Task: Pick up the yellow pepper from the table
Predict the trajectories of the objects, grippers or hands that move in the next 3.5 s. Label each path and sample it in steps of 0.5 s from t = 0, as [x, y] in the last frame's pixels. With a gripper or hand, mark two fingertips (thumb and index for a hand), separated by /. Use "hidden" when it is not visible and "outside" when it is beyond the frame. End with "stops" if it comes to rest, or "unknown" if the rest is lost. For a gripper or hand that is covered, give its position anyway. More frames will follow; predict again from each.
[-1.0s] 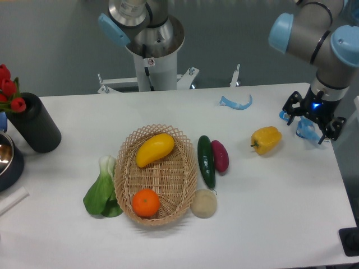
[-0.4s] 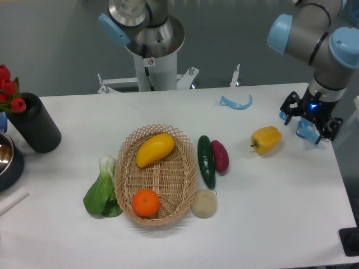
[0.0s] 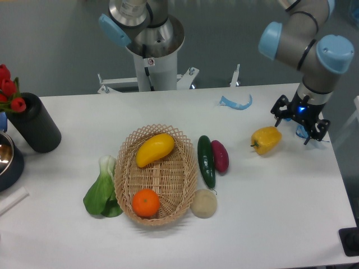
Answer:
yellow pepper: [266, 140] [266, 140] [266, 140] [266, 140] [266, 140] [266, 142] [284, 137] [302, 137]
wicker basket: [156, 175] [156, 175] [156, 175] [156, 174] [164, 180] [165, 189] [169, 182] [176, 177]
yellow mango: [155, 150] [155, 150] [155, 150] [155, 149] [174, 155] [186, 170] [191, 166] [201, 165]
orange: [146, 203] [146, 203] [146, 203] [145, 202] [144, 204] [137, 201] [139, 189] [146, 179]
green cucumber: [206, 162] [206, 162] [206, 162] [206, 162] [212, 162] [214, 161] [219, 160] [227, 156]
purple sweet potato: [220, 156] [220, 156] [220, 156] [220, 156] [225, 156] [225, 156] [229, 154] [236, 150]
round beige bun: [204, 203] [204, 203] [204, 203] [204, 203] [209, 209] [212, 220] stops
human hand: outside outside outside [163, 211]/[185, 224] [151, 225]/[168, 234] [135, 221]/[140, 238] [123, 214]/[141, 219] [129, 206]/[142, 206]
gripper: [307, 139]/[280, 123] [293, 139]/[268, 123] [282, 138]/[259, 121] [278, 137]/[257, 120] [278, 143]/[256, 126] [273, 142]/[265, 136] [292, 135]/[284, 129] [310, 136]/[300, 131]

